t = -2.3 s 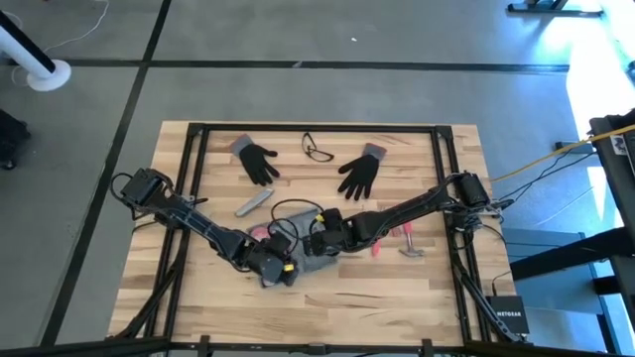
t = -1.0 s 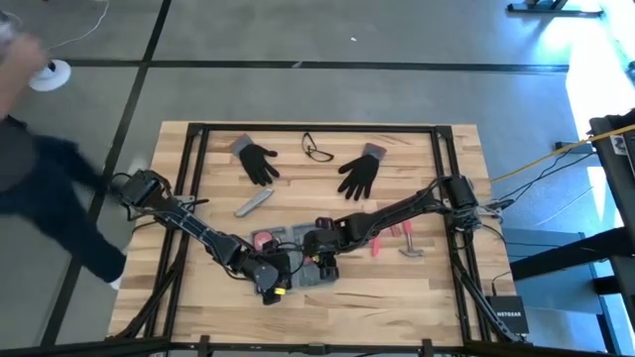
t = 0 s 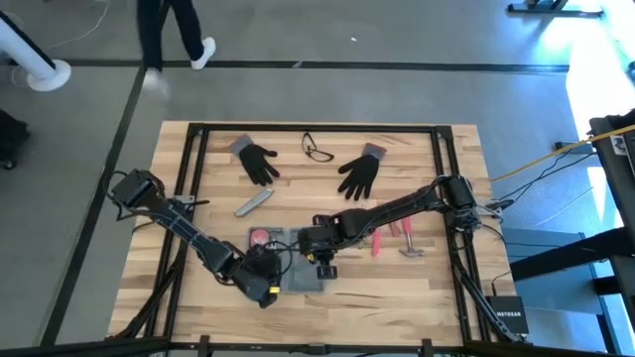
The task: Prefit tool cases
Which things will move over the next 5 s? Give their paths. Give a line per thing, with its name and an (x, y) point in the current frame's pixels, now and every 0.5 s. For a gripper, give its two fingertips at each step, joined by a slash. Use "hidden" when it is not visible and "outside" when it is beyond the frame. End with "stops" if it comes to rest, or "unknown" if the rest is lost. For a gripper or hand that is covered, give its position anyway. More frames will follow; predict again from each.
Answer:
grey plastic tool case: (286, 260) (281, 259) (277, 258) (276, 258) (277, 256) (275, 253) (274, 250) (273, 250) (274, 250) (279, 252) (283, 253)
pink tape measure: (260, 238) (255, 236) (251, 235) (250, 235) (250, 234) (248, 232) (247, 230) (247, 230) (247, 233) (250, 247) (253, 259)
robot's left gripper: (278, 279)/(278, 279) (269, 277)/(269, 277) (268, 274)/(268, 274) (269, 274)/(269, 274) (270, 273)/(270, 273) (269, 268)/(269, 268) (288, 261)/(288, 261) (247, 230)/(247, 230) (240, 245)/(240, 245) (255, 277)/(255, 277) (258, 274)/(258, 274)
robot's right gripper: (315, 253)/(315, 252) (335, 224)/(335, 223) (348, 227)/(349, 227) (353, 231)/(354, 231) (352, 233)/(356, 234) (357, 223)/(361, 223) (338, 221)/(340, 221) (302, 248)/(302, 248) (307, 261)/(307, 261) (307, 231)/(307, 231) (291, 251)/(291, 251)

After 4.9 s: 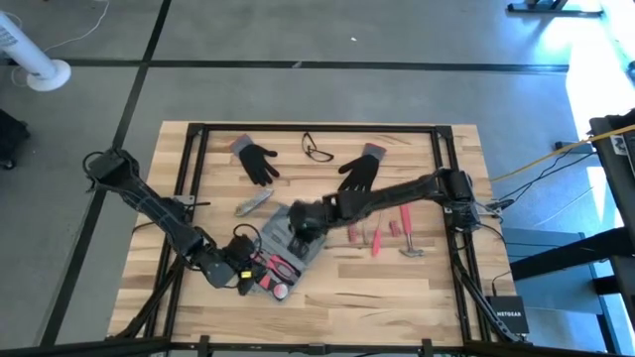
grey plastic tool case: (284, 253) (281, 254) (284, 256) (291, 260) (299, 264) (308, 267) (308, 268) (307, 269) (303, 272) stops
pink tape measure: (253, 258) (251, 263) (255, 267) (263, 273) (271, 281) (279, 285) (282, 289) (281, 290) (276, 293) stops
robot's left gripper: (264, 270)/(264, 270) (248, 255)/(248, 255) (244, 252)/(244, 252) (254, 261)/(254, 261) (262, 268)/(262, 268) (269, 272)/(269, 272) (273, 283)/(273, 283) (283, 281)/(283, 281) (277, 286)/(277, 286) stops
robot's right gripper: (296, 239)/(296, 239) (291, 269)/(291, 269) (293, 269)/(293, 269) (292, 281)/(295, 273) (293, 281)/(298, 269) (300, 290)/(304, 279) (304, 289)/(308, 278) (305, 283)/(305, 282) (296, 277)/(296, 277) (325, 287)/(325, 287) (302, 284)/(302, 284)

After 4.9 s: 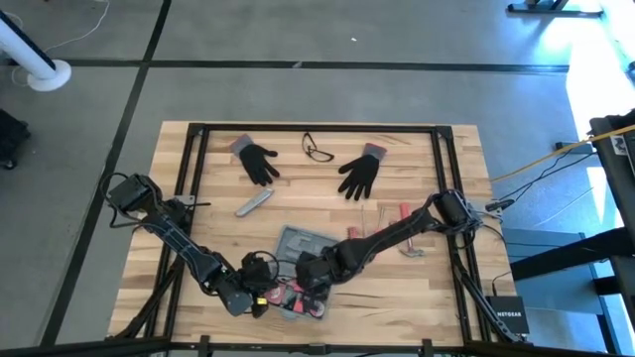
pink tape measure: (275, 293) (274, 288) (269, 279) (268, 279) (268, 279) (268, 279) (269, 279) (281, 277) stops
robot's left gripper: (275, 284)/(275, 284) (276, 279)/(276, 279) (270, 261)/(270, 261) (271, 252)/(271, 252) (273, 255)/(273, 255) (273, 257)/(273, 257) (271, 265)/(271, 265) (287, 267)/(287, 267) (291, 265)/(291, 265) (286, 256)/(286, 256) (271, 273)/(271, 273)
robot's right gripper: (309, 285)/(309, 284) (299, 273)/(299, 273) (298, 267)/(298, 267) (308, 290)/(308, 290) (306, 282)/(306, 282) (310, 277)/(310, 277) (310, 278)/(310, 278) (309, 278)/(309, 278) (306, 275)/(306, 275) (304, 272)/(304, 272) (299, 282)/(304, 274)

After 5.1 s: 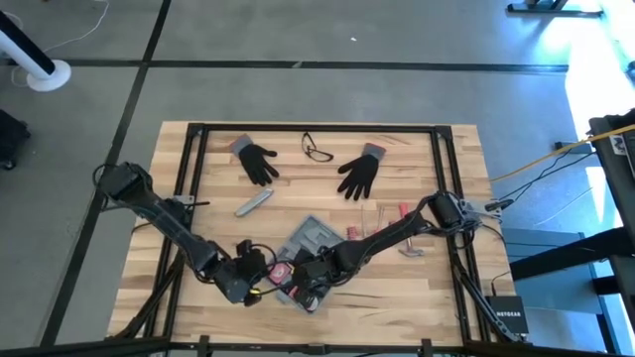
robot's left gripper: (270, 274)/(270, 274) (276, 280)/(276, 280) (281, 274)/(281, 274) (281, 274)/(281, 274) (277, 278)/(277, 278) (277, 263)/(277, 263) (277, 253)/(276, 263) (277, 253)/(275, 267) (281, 257)/(280, 271) (283, 256)/(282, 265) (284, 263)/(284, 263)
robot's right gripper: (300, 285)/(306, 275) (300, 278)/(306, 270) (303, 275)/(307, 271) (303, 272)/(303, 271) (299, 264)/(299, 263) (306, 263)/(306, 263) (334, 270)/(334, 270) (358, 251)/(358, 251) stops

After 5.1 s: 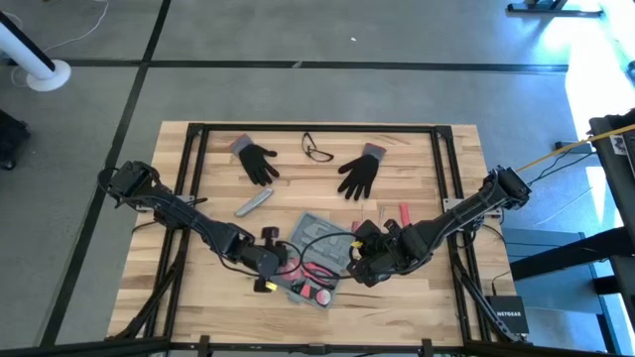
pink tape measure: (290, 268) (290, 267) (290, 267) (289, 267) (289, 267) (289, 267) (288, 264) (287, 261) (286, 259) stops
robot's left gripper: (285, 263)/(285, 264) (289, 250)/(288, 264) (286, 258)/(287, 275) (289, 259)/(290, 275) (288, 264)/(288, 281) (282, 266)/(282, 283) (286, 264)/(285, 281) (284, 259)/(283, 280) (278, 253)/(277, 273) (282, 252)/(282, 271) (285, 252)/(285, 258)

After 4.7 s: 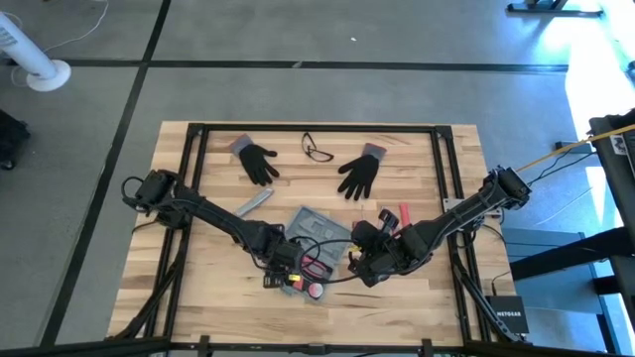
grey plastic tool case: (309, 254) (310, 251) (310, 251) (309, 251) (306, 253) (293, 262) (285, 268) stops
pink tape measure: (286, 258) (289, 252) (295, 233) (287, 201) (286, 185) (283, 185) (299, 196) (326, 215) (330, 226) stops
robot's left gripper: (282, 253)/(282, 268) (286, 251)/(285, 256) (297, 226)/(297, 231) (292, 192)/(293, 198) (282, 179)/(284, 184) (278, 178)/(280, 184) (289, 190)/(290, 194) (328, 215)/(329, 219) (330, 223)/(332, 225) (333, 216)/(337, 225) (311, 227)/(311, 228)
robot's right gripper: (357, 237)/(357, 237) (357, 237)/(357, 237) (367, 234)/(367, 234) (356, 240)/(356, 240) (336, 232)/(336, 232) (306, 238)/(306, 238) (374, 204)/(374, 204) (391, 212)/(391, 212) (388, 214)/(388, 214) (389, 214)/(389, 214) (378, 221)/(378, 221)

